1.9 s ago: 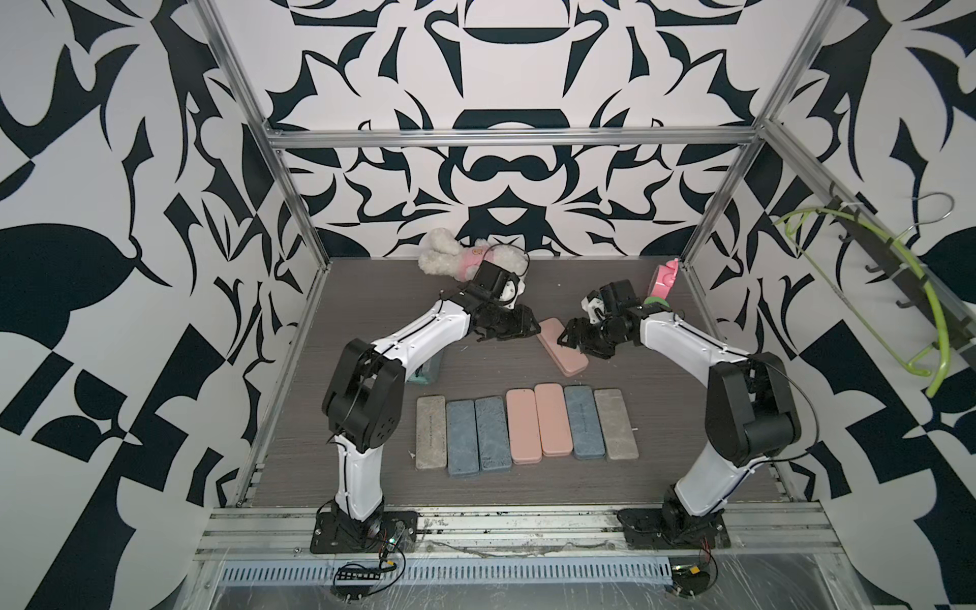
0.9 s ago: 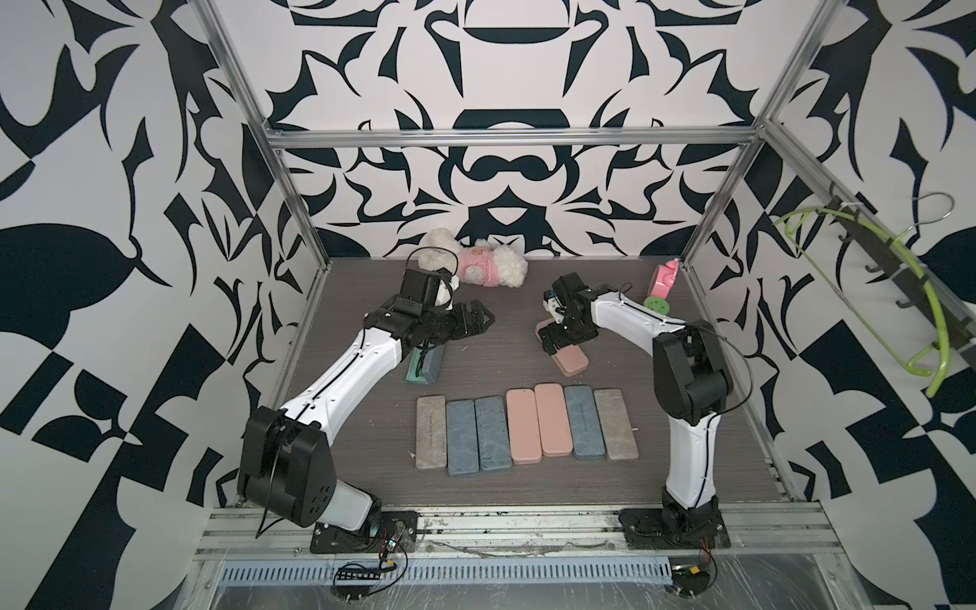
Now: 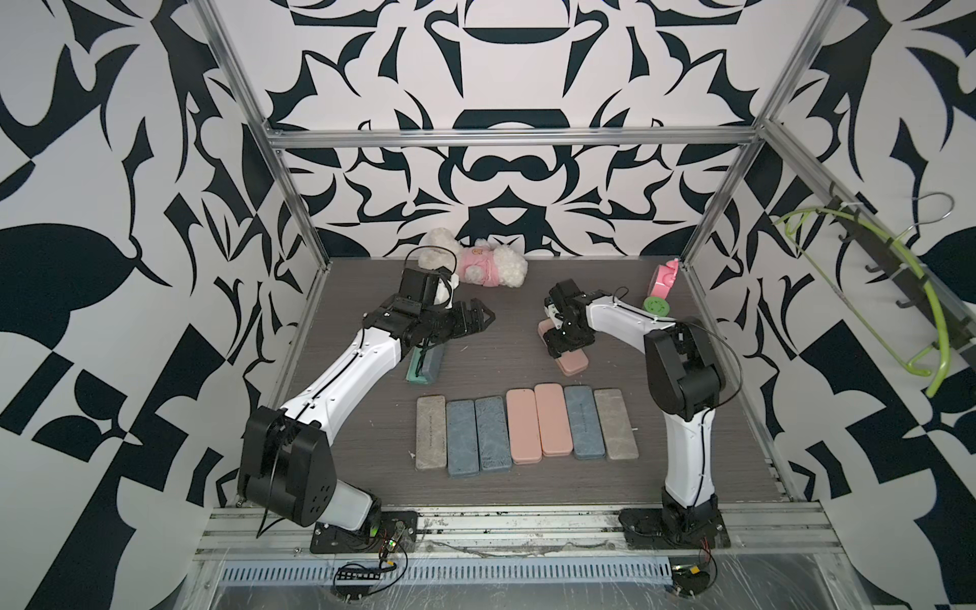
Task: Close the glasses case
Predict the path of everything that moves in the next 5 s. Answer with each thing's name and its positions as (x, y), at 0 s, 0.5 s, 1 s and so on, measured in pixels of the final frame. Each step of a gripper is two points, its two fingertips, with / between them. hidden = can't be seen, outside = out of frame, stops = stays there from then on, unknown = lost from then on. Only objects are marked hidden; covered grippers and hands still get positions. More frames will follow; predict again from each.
pink glasses case: (563, 346) (606, 345) (627, 366) (634, 401) (636, 417) (642, 420) (651, 427) stops
right gripper: (551, 355)/(581, 343) (592, 355)/(627, 349) (611, 375)/(651, 371) (615, 407)/(660, 404) (615, 422)/(662, 419) (618, 422)/(666, 418) (618, 422)/(670, 418) (642, 396)/(656, 377) (651, 401)/(666, 380) stops

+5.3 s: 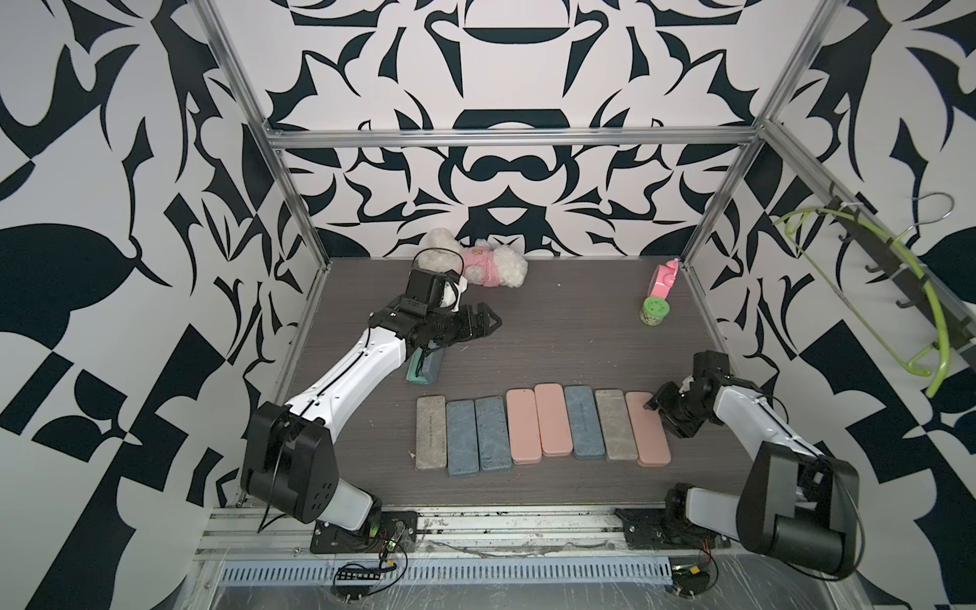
pink glasses case: (647, 429) (625, 424) (602, 427) stops
blue glasses case with teal lining: (427, 351) (427, 351) (427, 351) (427, 351) (427, 351) (429, 351) (454, 343) (487, 343) (510, 347) stops
grey glasses case: (432, 432) (412, 433) (386, 435) stops
blue glasses case: (462, 436) (442, 438) (416, 439) stops
blue glasses case: (493, 433) (474, 435) (447, 436) stops
pink glasses case: (523, 425) (503, 427) (479, 429) stops
pink glasses case: (554, 419) (532, 421) (508, 422) stops
blue glasses case: (584, 421) (564, 421) (540, 422) stops
grey glasses case: (616, 424) (595, 422) (570, 425) stops
left gripper: (500, 322)/(488, 307) (485, 314)/(468, 299) (453, 322)/(438, 303) (435, 338)/(425, 321) (417, 355)/(412, 338) (416, 363)/(413, 346) (448, 359)/(442, 342) (483, 355)/(479, 338) (504, 357)/(502, 339) (500, 349)/(498, 333) (498, 341)/(494, 326)
right gripper: (647, 406)/(663, 387) (622, 401)/(637, 383) (596, 404)/(612, 386) (592, 386)/(607, 368) (587, 369)/(603, 350) (586, 363)/(601, 345) (587, 366)/(602, 347) (585, 368)/(601, 349) (564, 357)/(577, 337) (539, 339)/(552, 321) (526, 334)/(539, 317)

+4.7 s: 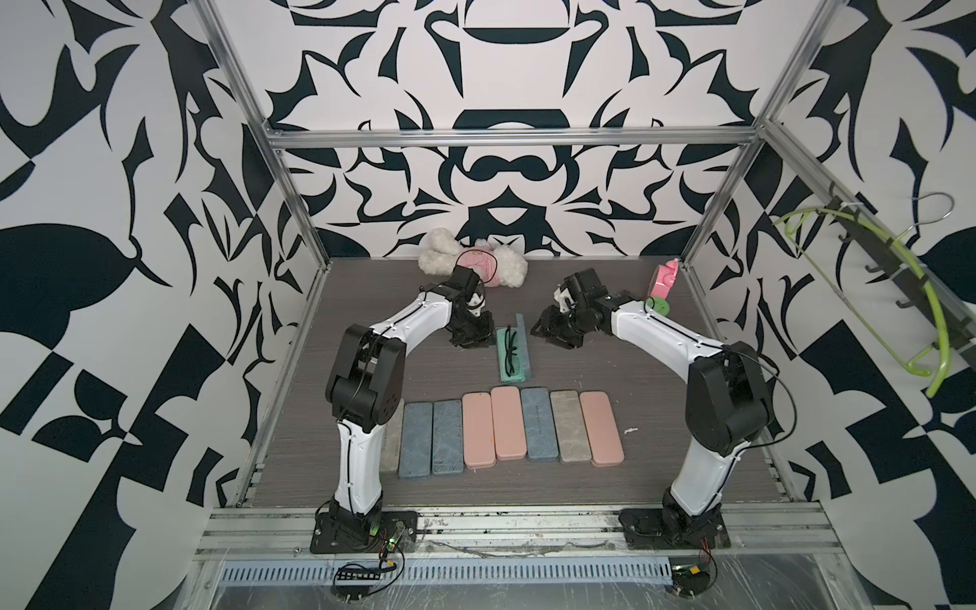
left gripper: (496, 343)/(493, 328) (500, 340)/(496, 325) (502, 344)/(498, 328) (502, 351)/(501, 335) (502, 356)/(502, 340) (506, 358)/(506, 341) (506, 358)/(506, 342) (506, 357)/(505, 341) (506, 355)/(502, 339) (499, 332)/(486, 319) (468, 296)/(454, 282)
right gripper: (531, 332)/(544, 316) (523, 335)/(535, 317) (521, 336)/(533, 318) (520, 337)/(530, 319) (519, 338)/(529, 320) (517, 340)/(528, 322) (514, 341)/(523, 323) (511, 344)/(519, 326) (509, 345)/(517, 326) (503, 345)/(514, 328) (497, 348)/(523, 345)

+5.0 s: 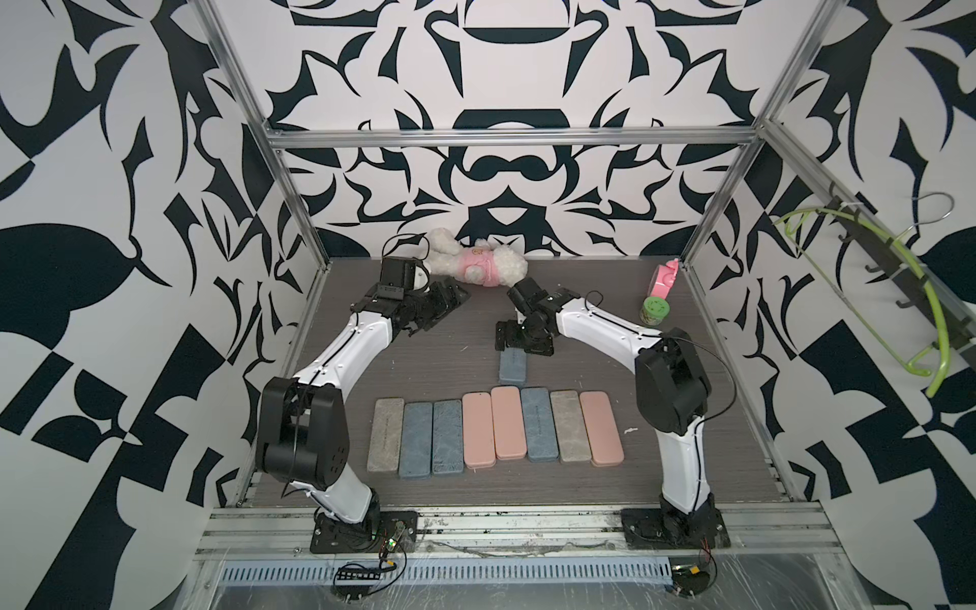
blue glasses case with teal lining: (512, 351) (512, 351) (517, 351) (553, 370) (597, 395) (631, 417) (634, 427) (644, 435) (644, 435) (633, 427) (633, 427)
left gripper: (468, 296)/(454, 282) (466, 296)/(453, 282) (465, 296)/(453, 282) (473, 300)/(461, 286) (483, 305)/(472, 292) (491, 310)/(480, 296) (491, 310)/(480, 296) (492, 312)/(481, 298) (502, 320)/(490, 303) (502, 317)/(488, 302) (470, 339)/(456, 326)
right gripper: (497, 348)/(523, 345) (495, 355)/(531, 355) (499, 358)/(537, 357) (534, 379)/(575, 376) (576, 404)/(621, 400) (608, 425)/(656, 420) (603, 430)/(652, 422) (606, 422)/(656, 420) (645, 421)/(660, 401) (637, 415)/(654, 395) (633, 383)/(650, 366)

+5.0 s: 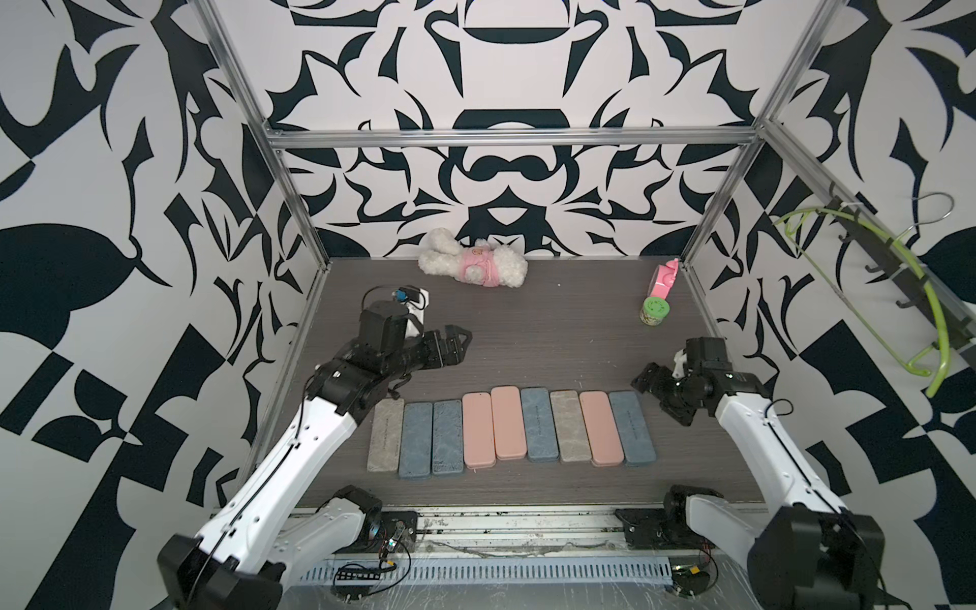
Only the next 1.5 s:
left gripper: (470, 339)/(456, 326) (432, 345)/(419, 334) (397, 351)/(384, 342) (398, 355)/(386, 345)
right gripper: (633, 383)/(650, 366) (626, 382)/(636, 363) (619, 381)/(623, 359) (615, 371)/(619, 349)

